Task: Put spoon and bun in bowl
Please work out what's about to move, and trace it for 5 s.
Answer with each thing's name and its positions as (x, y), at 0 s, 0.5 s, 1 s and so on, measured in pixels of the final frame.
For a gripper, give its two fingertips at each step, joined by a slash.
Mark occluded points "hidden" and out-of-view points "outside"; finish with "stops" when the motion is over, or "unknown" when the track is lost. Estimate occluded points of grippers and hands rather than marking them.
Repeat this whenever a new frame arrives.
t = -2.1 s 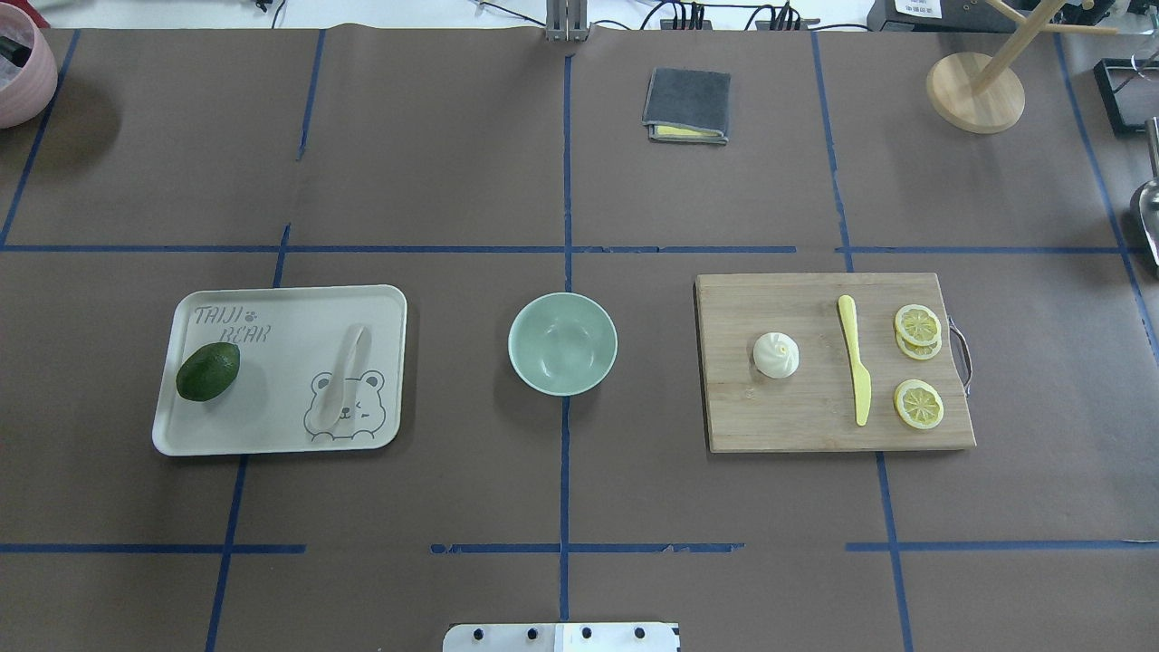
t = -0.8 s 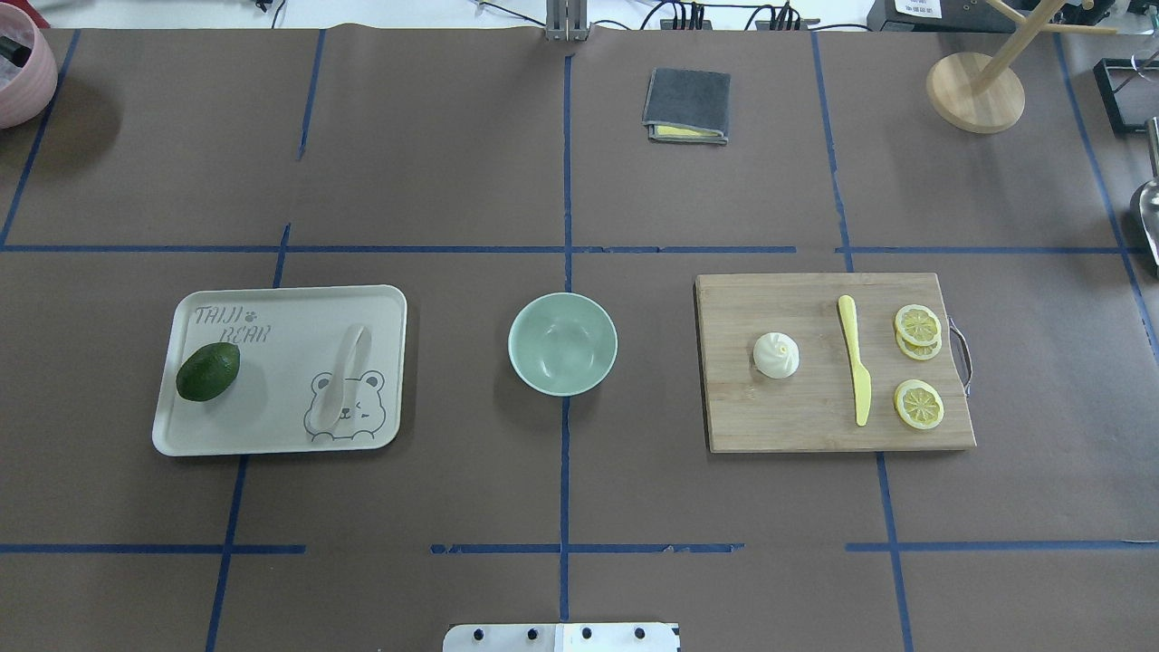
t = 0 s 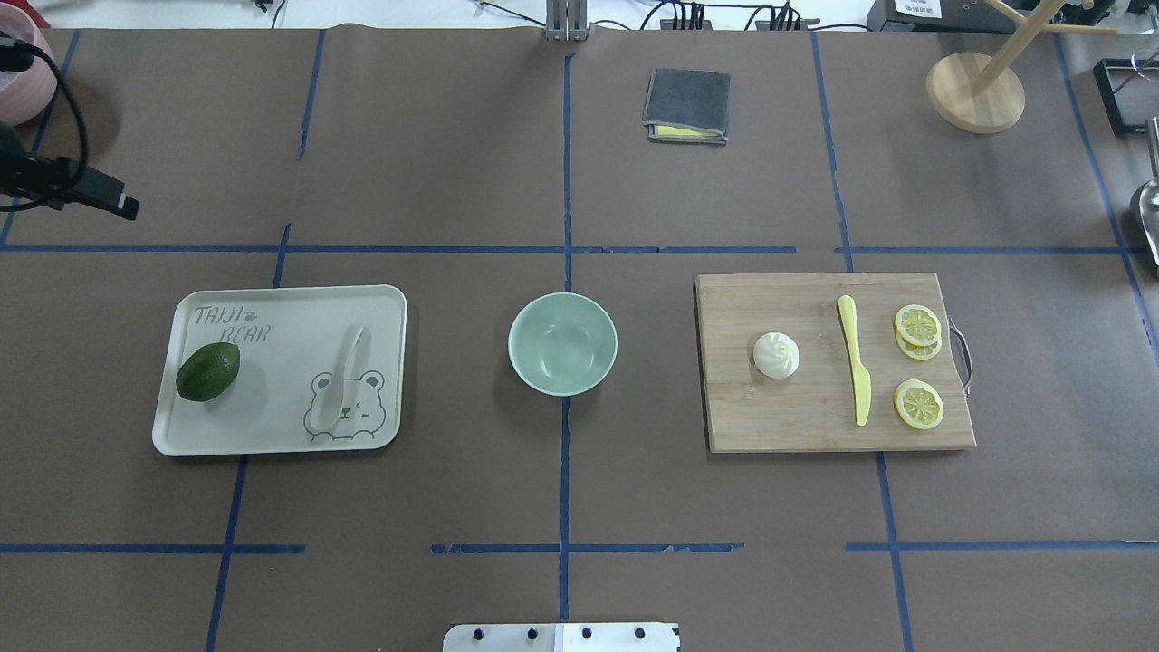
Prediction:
white ceramic spoon: (341, 380) (341, 380) (341, 380) (341, 380) (341, 380) (342, 381) (348, 375) (355, 362) (381, 339) (447, 312) (472, 307)
robot's left gripper: (117, 215)/(186, 223) (265, 289)/(333, 291) (300, 332)/(363, 333) (320, 342)/(375, 344) (324, 349)/(372, 350) (331, 350)/(367, 351) (344, 349)/(356, 349) (342, 340)/(355, 341) (379, 299)/(393, 297) (438, 270)/(450, 264) (455, 268)/(467, 262)
robot's right gripper: outside outside (1104, 176)/outside (1062, 183)/(1135, 196) (1041, 184)/(1114, 198) (1035, 187)/(1108, 200) (1033, 188)/(1106, 201) (996, 196)/(1069, 209) (877, 258)/(952, 266) (791, 328)/(863, 332) (743, 346)/(811, 348)

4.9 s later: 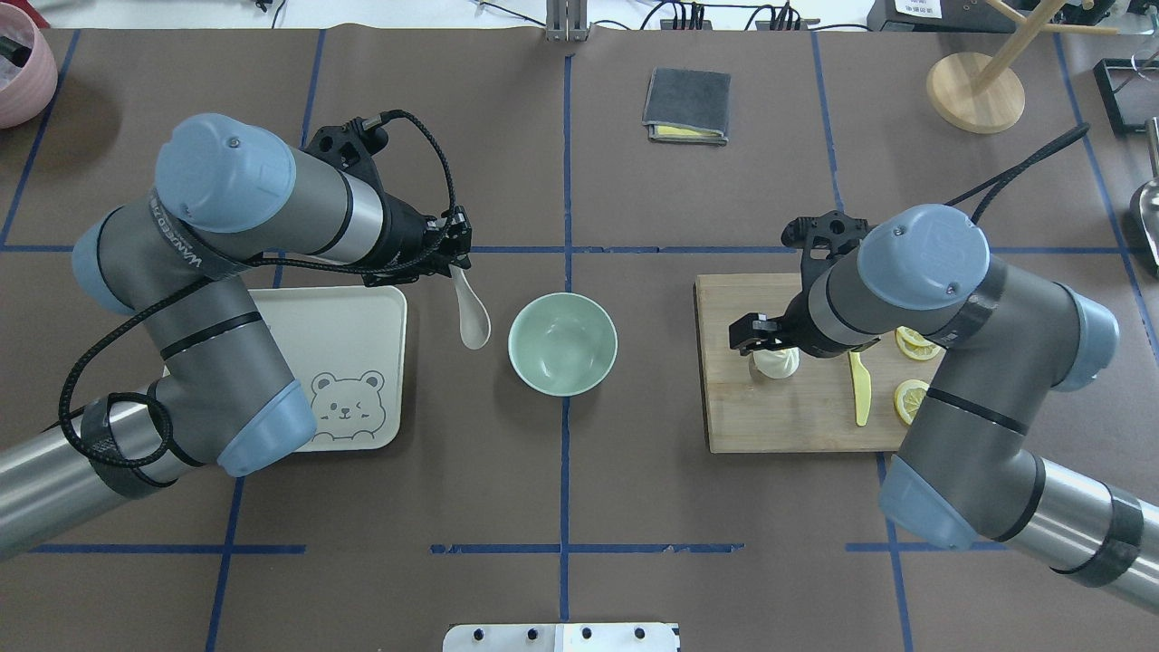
white ceramic spoon: (469, 306) (495, 316) (505, 318) (528, 308) (553, 306) (557, 325) stops
white steamed bun: (775, 355) (775, 355) (775, 355) (773, 357) (773, 349) (773, 336) (736, 324) (653, 322) (593, 327) (578, 327) (581, 337)
robot's left gripper: (454, 267)/(466, 261) (477, 277)/(489, 271) (487, 280)/(499, 273) (508, 273)/(519, 266) (533, 272)/(542, 264) (520, 282)/(556, 255) (466, 287)/(526, 252) (373, 248)/(444, 231) (278, 203)/(353, 201) (202, 177)/(279, 185) (139, 161)/(218, 177)
robot's right gripper: (748, 347)/(816, 348) (742, 345)/(809, 345) (747, 349)/(809, 350) (766, 355)/(781, 355) (768, 345)/(778, 345) (768, 336)/(775, 336) (725, 317)/(733, 317) (648, 310)/(655, 310) (589, 322)/(596, 322) (564, 320)/(577, 320) (531, 314)/(600, 315)

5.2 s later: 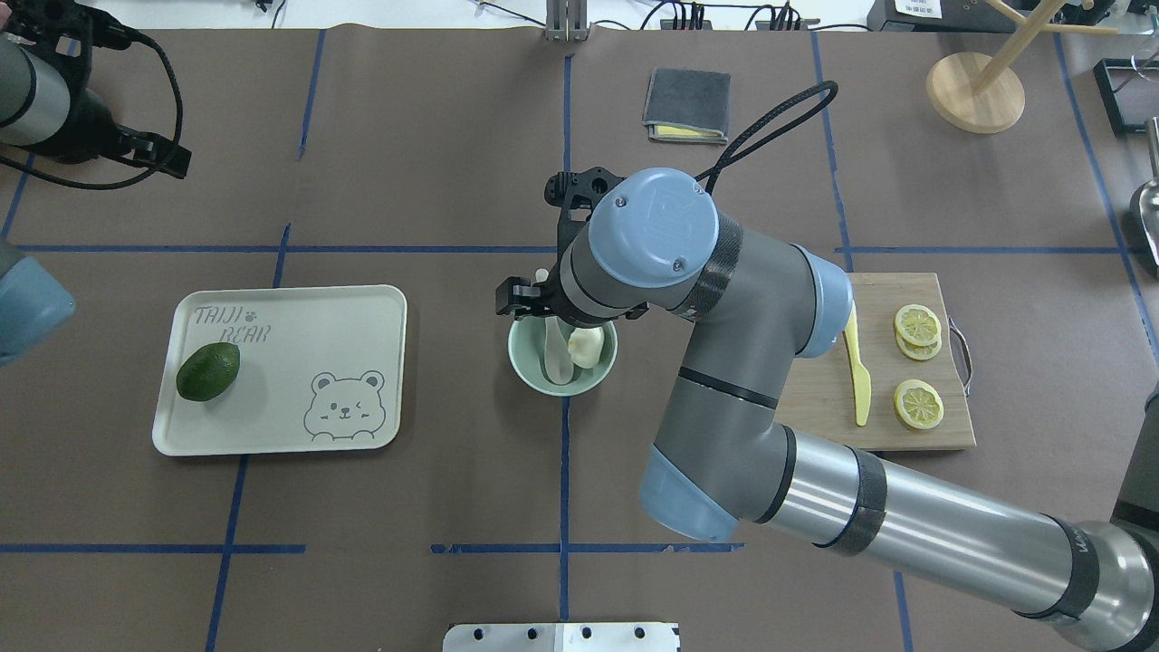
robot's left gripper: (100, 149)/(180, 169) (21, 141)/(103, 167) outside outside outside outside outside outside outside stops
robot's right gripper: (523, 312)/(596, 314) (536, 295)/(609, 298) (665, 251)/(740, 250) (856, 226)/(936, 214) (1113, 218)/outside outside outside outside outside stops

